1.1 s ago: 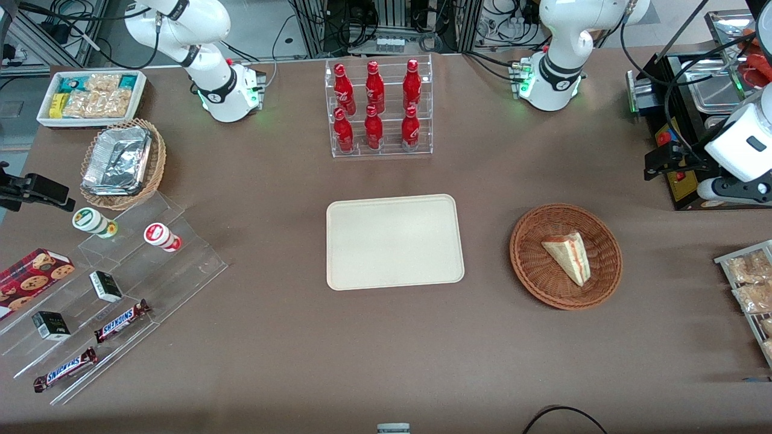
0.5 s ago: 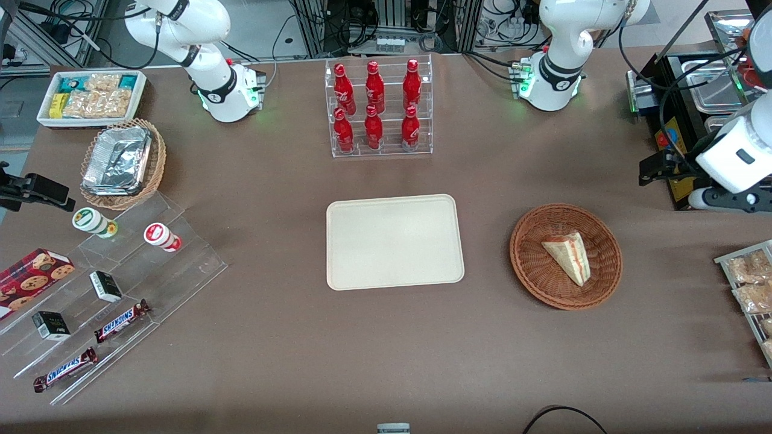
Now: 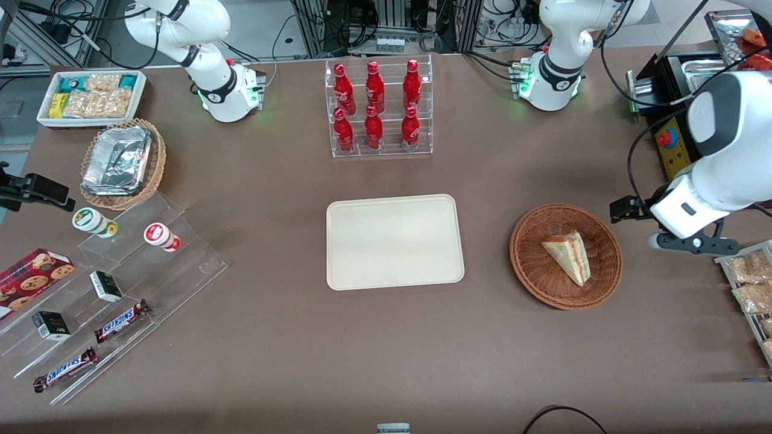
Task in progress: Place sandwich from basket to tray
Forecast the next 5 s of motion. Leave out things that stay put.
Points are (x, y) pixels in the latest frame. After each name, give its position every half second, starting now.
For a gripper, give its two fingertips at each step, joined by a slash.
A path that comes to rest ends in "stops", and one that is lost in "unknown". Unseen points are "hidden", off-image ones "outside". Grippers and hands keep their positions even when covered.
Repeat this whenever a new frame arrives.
wrapped triangular sandwich: (568, 257) (568, 257) (568, 257) (568, 257) (568, 257) (562, 257) (544, 257) (525, 258) (494, 258) (432, 258) (394, 248)
gripper: (615, 218)/(659, 223) (596, 234)/(635, 237) (583, 241)/(617, 233) (571, 252)/(596, 231) (566, 253)/(588, 231) (560, 255)/(581, 235) (564, 249)/(572, 241) (557, 242)/(562, 239) (489, 243)/(495, 242) (427, 242)/(432, 241) (389, 235)/(394, 233)

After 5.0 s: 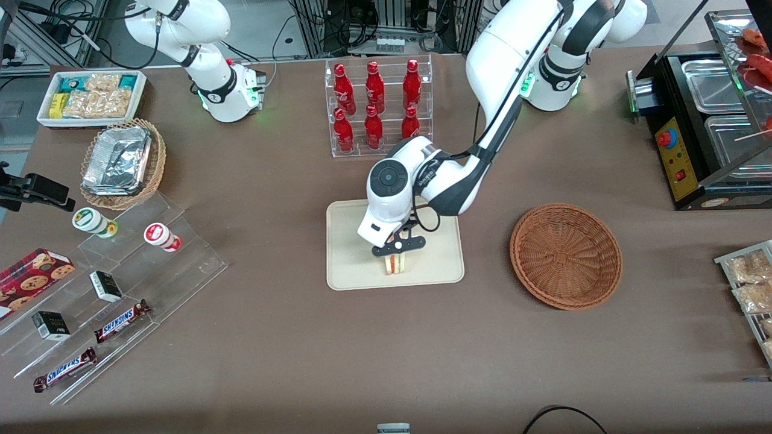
gripper: (390, 235)/(395, 234) (389, 232)/(394, 231) (387, 232)/(398, 229) (372, 232)/(405, 224) (381, 226)/(418, 218) (419, 234)/(457, 224) (478, 239)/(519, 234) (537, 214)/(582, 216) (583, 194)/(629, 202) (597, 180)/(644, 189) (624, 161)/(675, 167)

